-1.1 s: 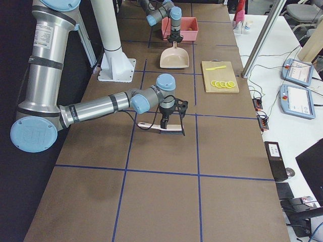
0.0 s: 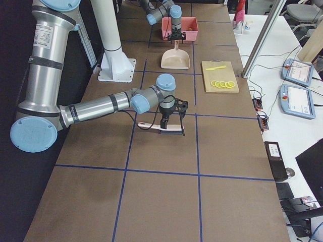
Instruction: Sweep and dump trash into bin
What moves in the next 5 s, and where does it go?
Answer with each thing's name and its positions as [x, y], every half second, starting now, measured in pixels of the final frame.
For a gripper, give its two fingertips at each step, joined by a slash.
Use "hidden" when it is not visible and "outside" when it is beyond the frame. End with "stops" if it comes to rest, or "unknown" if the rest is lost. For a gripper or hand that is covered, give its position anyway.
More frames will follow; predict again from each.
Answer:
robot's left gripper: [182, 44]/[172, 44] [189, 31]/[178, 33] [193, 13]/[184, 18] [190, 3]/[185, 8] outside/[185, 2] outside/[185, 2] outside/[183, 1] stops
robot's right gripper: [169, 115]/[165, 128] [170, 114]/[166, 127] [174, 112]/[170, 125] [178, 111]/[174, 124] [182, 118]/[180, 133] [182, 137]/[182, 154] [178, 157]/[179, 176] [178, 160]/[178, 179] [176, 161]/[176, 180] [179, 155]/[177, 174] [178, 157]/[177, 176]

